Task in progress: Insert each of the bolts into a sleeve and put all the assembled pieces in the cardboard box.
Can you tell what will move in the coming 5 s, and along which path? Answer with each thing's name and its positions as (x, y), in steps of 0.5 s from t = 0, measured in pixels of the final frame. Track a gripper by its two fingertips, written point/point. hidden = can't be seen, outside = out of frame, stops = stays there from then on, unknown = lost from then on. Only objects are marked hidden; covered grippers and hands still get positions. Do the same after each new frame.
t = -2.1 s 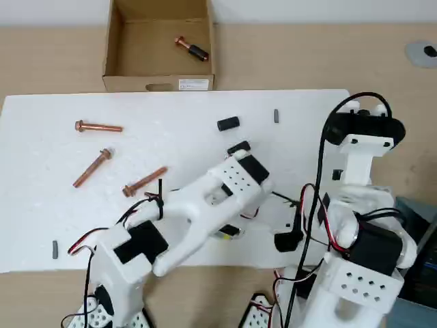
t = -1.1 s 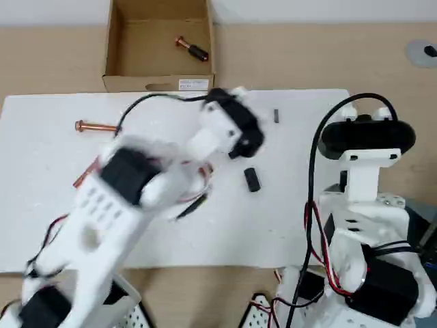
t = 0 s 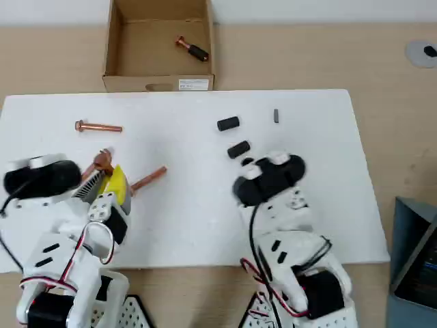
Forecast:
copper bolt: (114, 173) (134, 170) (152, 171) (158, 172) (162, 174) (171, 181) (188, 196) (200, 204) (206, 198) (224, 182) (239, 168)
black sleeve: (251, 169) (208, 191) (190, 203) (189, 203) (190, 202) (190, 201) hidden hidden (206, 193) hidden hidden
left gripper: (106, 169)/(118, 165) (123, 165)/(136, 159) (140, 165)/(155, 159) (145, 165)/(161, 160) (148, 166)/(163, 161) (157, 172)/(171, 169) (172, 188)/(186, 190) (170, 193)/(184, 198) (141, 185)/(154, 186) (108, 190)/(120, 190) (89, 199)/(99, 199)
right gripper: (245, 175)/(259, 167) (204, 198)/(215, 187) (187, 209)/(197, 197) (185, 209)/(195, 195) (185, 207)/(194, 193) (185, 206)/(195, 191) (187, 207)/(196, 192) (191, 205)/(201, 191) (197, 201)/(208, 188) (215, 185)/(228, 175) (219, 139)/(233, 131)

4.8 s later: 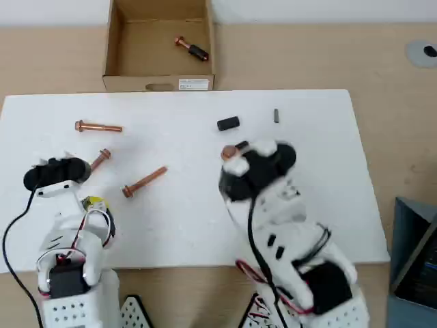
copper bolt: (239, 168) hidden hidden (189, 58) stops
right gripper: (231, 172)/(245, 163) (202, 90)/(214, 83) (193, 70)/(203, 63) (189, 66)/(195, 57) (187, 65)/(194, 53) (188, 66)/(197, 51) (194, 65)/(204, 49) (200, 61)/(209, 43) (243, 90)/(259, 76) (250, 144)/(270, 134) (247, 167)/(267, 161)

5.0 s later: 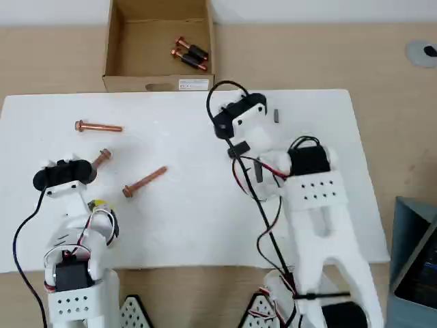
left gripper: (93, 200)/(102, 200) (93, 200)/(102, 200) (93, 200)/(102, 200) (93, 200)/(102, 200) (93, 200)/(102, 200) (92, 199)/(101, 199) (86, 190)/(97, 190) (80, 182)/(94, 182) (75, 173)/(91, 174) (74, 161)/(90, 168) (79, 152)/(96, 163)
right gripper: (247, 167)/(267, 161) (245, 171)/(266, 164) (244, 174)/(264, 167) (243, 178)/(262, 171) (245, 180)/(259, 175) (251, 174)/(264, 170) (283, 173)/(298, 170) (316, 171)/(331, 170) (342, 170)/(358, 170) (344, 167)/(360, 168) (347, 166)/(364, 167)

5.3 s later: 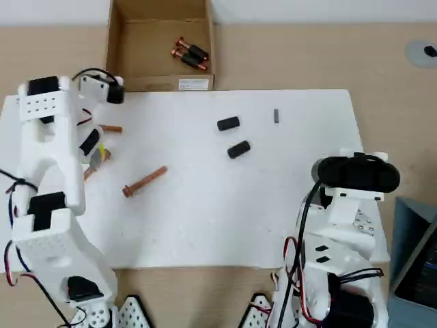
copper bolt: (93, 167) (93, 167) (96, 161) (100, 154) (107, 158) (117, 172) (121, 175) (126, 173) (137, 160) (150, 156) (159, 160)
black sleeve: (359, 162) (359, 162) (359, 161) (360, 160) (348, 158) (317, 151) (281, 150) (244, 159) (212, 172) (193, 178) (192, 176)
left gripper: (83, 148)/(101, 161) (91, 153)/(106, 163) (94, 148)/(108, 156) (98, 142)/(110, 148) (104, 144)/(115, 148) (109, 156)/(121, 155) (108, 166)/(120, 159) (111, 166)/(124, 158) (120, 154)/(134, 145) (131, 150)/(146, 140) (138, 152)/(153, 144)
right gripper: (350, 167)/(366, 167) (350, 167)/(366, 167) (350, 166)/(367, 167) (351, 165)/(367, 166) (339, 162)/(356, 162) (309, 157)/(325, 155) (274, 156)/(290, 151) (238, 166)/(252, 157) (208, 179)/(219, 167) (188, 185)/(198, 172) (187, 183)/(196, 169)

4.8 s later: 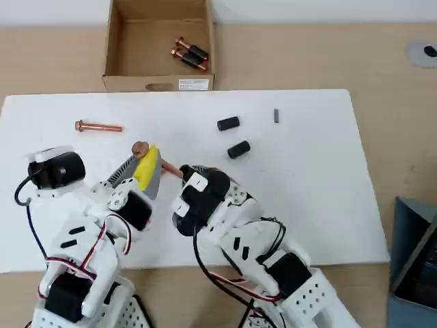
copper bolt: (160, 162) (158, 158) (159, 158) (166, 162) (179, 171) (199, 186) (205, 187) (223, 175) (237, 166) hidden (209, 42)
black sleeve: (193, 176) (192, 176) (191, 176) (191, 176) (193, 179) (198, 185) (199, 191) hidden hidden hidden hidden
left gripper: (139, 153)/(154, 145) (136, 150)/(152, 141) (136, 150)/(153, 142) (144, 154)/(160, 146) (158, 164)/(172, 158) (176, 182)/(188, 181) (154, 184)/(160, 189) (118, 186)/(126, 189) (90, 188)/(100, 190) (96, 193)/(106, 194) (96, 193)/(106, 193)
right gripper: (187, 183)/(196, 169) (187, 183)/(196, 169) (186, 183)/(195, 168) (185, 183)/(194, 168) (186, 184)/(194, 169) (187, 186)/(196, 171) (192, 184)/(201, 170) (211, 175)/(223, 163) (228, 160)/(241, 151) (226, 118)/(240, 111) (205, 52)/(217, 48)

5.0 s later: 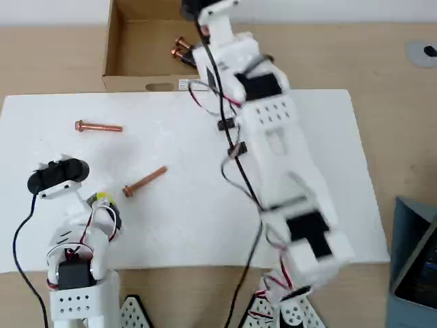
copper bolt: (209, 42) (189, 48) hidden hidden hidden (181, 53) stops
right gripper: (205, 52)/(217, 48) (182, 52)/(193, 57) (170, 59)/(182, 66) (168, 59)/(183, 67) (175, 60)/(192, 66) (198, 62)/(212, 64) (228, 80)/(239, 67) (244, 115)/(244, 95) (244, 134)/(241, 112) (237, 132)/(233, 113) (229, 133)/(225, 115)

